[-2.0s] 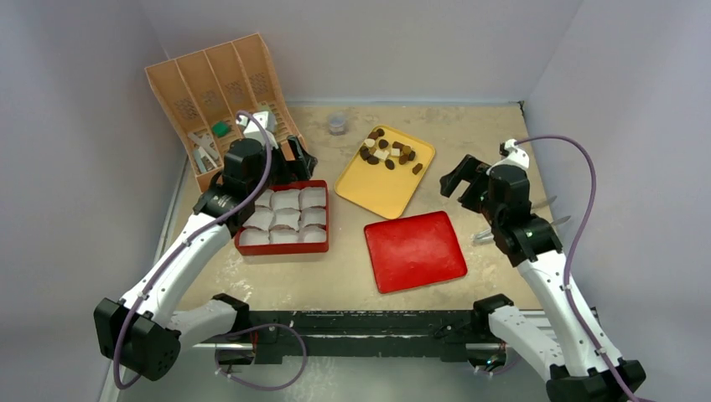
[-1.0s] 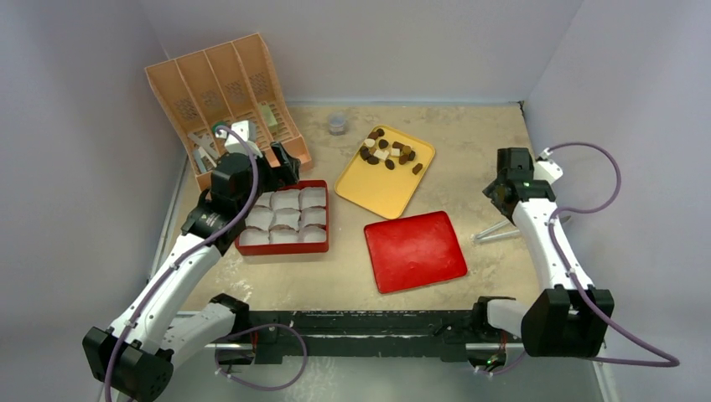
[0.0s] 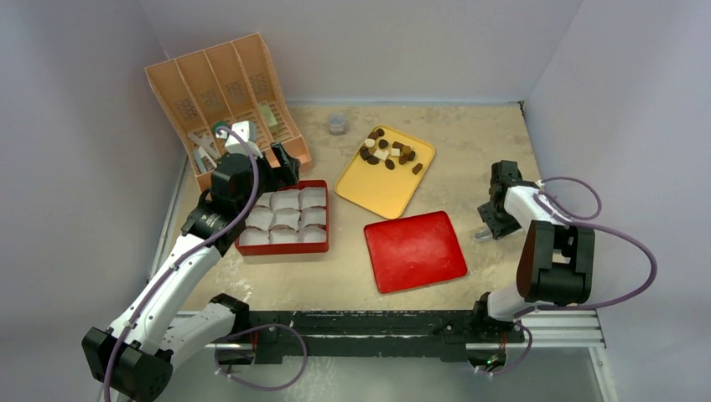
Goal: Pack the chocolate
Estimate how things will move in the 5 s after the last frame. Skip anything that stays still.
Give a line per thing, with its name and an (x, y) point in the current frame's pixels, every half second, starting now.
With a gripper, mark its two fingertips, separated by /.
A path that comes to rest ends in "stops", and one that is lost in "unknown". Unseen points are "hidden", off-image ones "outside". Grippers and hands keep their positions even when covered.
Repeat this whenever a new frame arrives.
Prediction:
metal tongs: (520, 223) (514, 211) (500, 199) (486, 187) (478, 179) (480, 179) (480, 179) (479, 179) (478, 174) (473, 146) (456, 154)
robot's right gripper: (487, 222)/(496, 237) (486, 223)/(492, 231) (468, 202)/(475, 206) (452, 193)/(477, 201) (463, 181)/(482, 189) (465, 180)/(483, 187) (466, 180)/(483, 187) (465, 180)/(482, 186) (465, 181)/(480, 186) (462, 152)/(477, 156) (439, 156)/(454, 157)

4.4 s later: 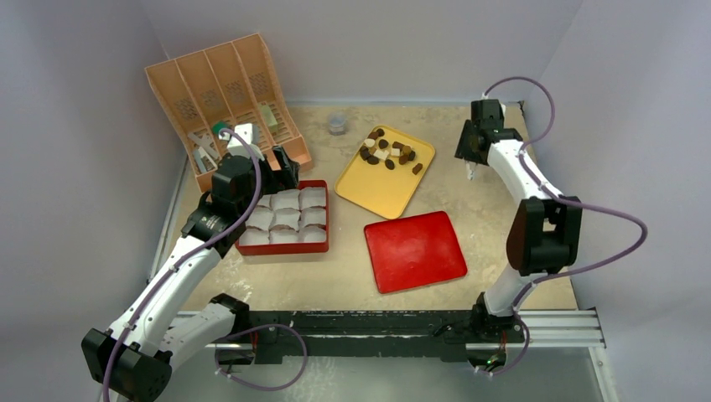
metal tongs: (475, 144) (459, 152) (442, 161) (428, 168) (427, 172) (428, 173) (427, 176) (422, 178) (398, 182) (360, 194) (339, 211)
brown oval chocolate: (417, 168) (417, 168) (417, 168) (417, 168) (417, 168) (417, 168) (415, 168) (407, 169) (373, 169) (326, 179) (306, 201)
robot's left gripper: (266, 167)/(297, 164) (267, 167)/(298, 164) (267, 167)/(298, 164) (267, 167)/(298, 165) (267, 167)/(298, 165) (267, 167)/(298, 164) (267, 167)/(298, 164) (263, 166)/(294, 164) (235, 166)/(269, 158) (202, 171)/(237, 155) (197, 172)/(232, 155)
robot's right gripper: (463, 156)/(478, 160) (442, 155)/(457, 156) (426, 160)/(440, 159) (422, 170)/(437, 168) (422, 176)/(436, 173) (424, 179)/(439, 176) (424, 182)/(435, 180) (417, 182)/(428, 179) (396, 181)/(406, 178) (353, 199)/(362, 193) (335, 226)/(343, 218)

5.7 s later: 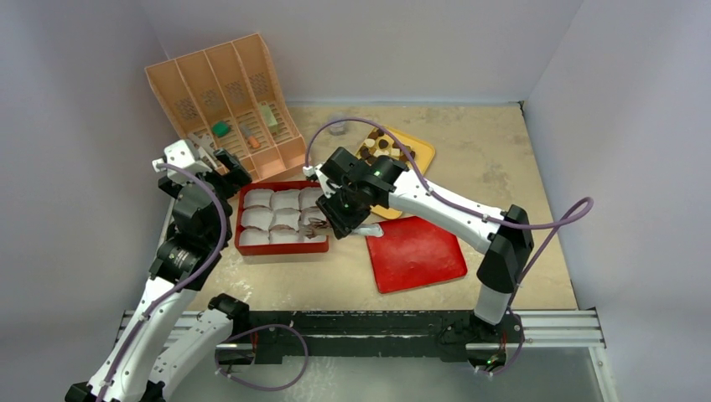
metal tongs: (341, 230) (341, 229) (341, 228) (343, 225) (349, 208) (374, 182) (409, 157) (416, 150) stops
robot's right gripper: (338, 236)/(346, 228) (339, 235)/(347, 227) (337, 233)/(346, 225) (337, 238)/(347, 229) (337, 227)/(346, 220) (368, 183)/(378, 177) (418, 161)/(429, 158) (413, 157)/(425, 155) stops

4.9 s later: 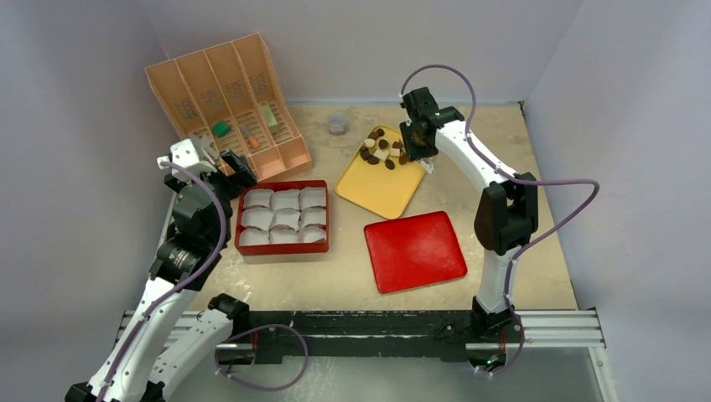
metal tongs: (416, 152) (417, 154) (386, 164) (339, 194) (316, 219) (313, 226) (316, 222) (319, 219) (355, 192) (401, 166) (422, 159)
caramel-coloured chocolate: (407, 150) (404, 148) (360, 151) (302, 186) (280, 219) (279, 231) (281, 235) (284, 239) stops
robot's left gripper: (207, 169)/(242, 155) (207, 169)/(242, 155) (206, 170)/(241, 155) (192, 174)/(226, 155) (186, 176)/(220, 156) (186, 176)/(220, 156) (186, 176)/(220, 156) (188, 176)/(221, 156) (201, 171)/(235, 154) (225, 167)/(260, 156) (226, 167)/(261, 157)
robot's right gripper: (413, 159)/(423, 157) (414, 160)/(423, 158) (380, 165)/(389, 162) (332, 200)/(339, 194) (313, 227)/(320, 221) (312, 231)/(319, 224) (311, 232)/(318, 224) (314, 229)/(322, 221) (341, 191)/(350, 184) (408, 173)/(419, 170) (420, 166)/(432, 164)

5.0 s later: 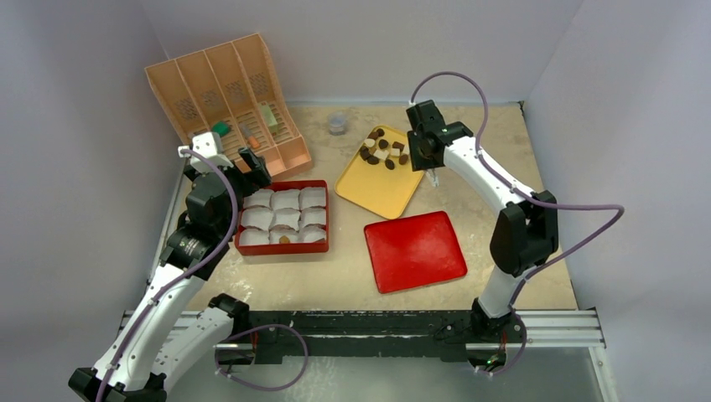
metal tongs: (423, 159) (422, 160) (422, 162) (424, 162) (416, 160) (371, 172) (329, 195) (291, 221) stops
dark oval chocolate: hidden hidden hidden hidden (398, 145) (341, 156) (293, 188) (252, 225) (251, 234) (254, 236) (259, 239)
robot's left gripper: (226, 167)/(261, 157) (226, 167)/(261, 157) (226, 167)/(261, 157) (225, 167)/(260, 156) (223, 167)/(258, 156) (213, 168)/(247, 155) (200, 172)/(234, 155) stops
robot's right gripper: (420, 167)/(432, 165) (418, 171)/(430, 169) (419, 172)/(429, 170) (420, 172)/(430, 171) (415, 163)/(424, 162) (367, 174)/(376, 170) (313, 202)/(320, 197) (287, 230)/(293, 224) stops

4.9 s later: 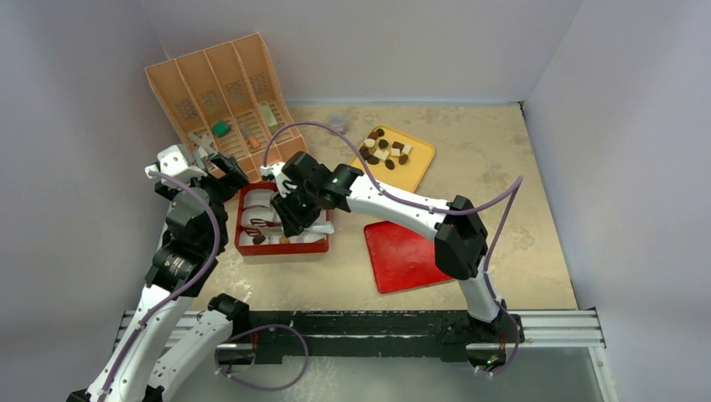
metal tongs: (288, 227) (312, 213) (365, 184) (406, 162) (411, 163) (411, 164) (410, 167) (410, 165) (395, 171) (356, 191) (333, 204)
brown square chocolate: (403, 159) (403, 159) hidden hidden hidden hidden hidden hidden (377, 156) (330, 172) (307, 185)
robot's right gripper: (287, 234)/(294, 227) (299, 214)/(306, 207) (363, 168)/(373, 164) (404, 169)/(413, 166) (409, 172)/(420, 168) (408, 173)/(420, 169) (410, 174)/(419, 172) (409, 172)/(418, 170) (394, 171)/(402, 168) (345, 189)/(354, 184) (327, 216)/(334, 210)

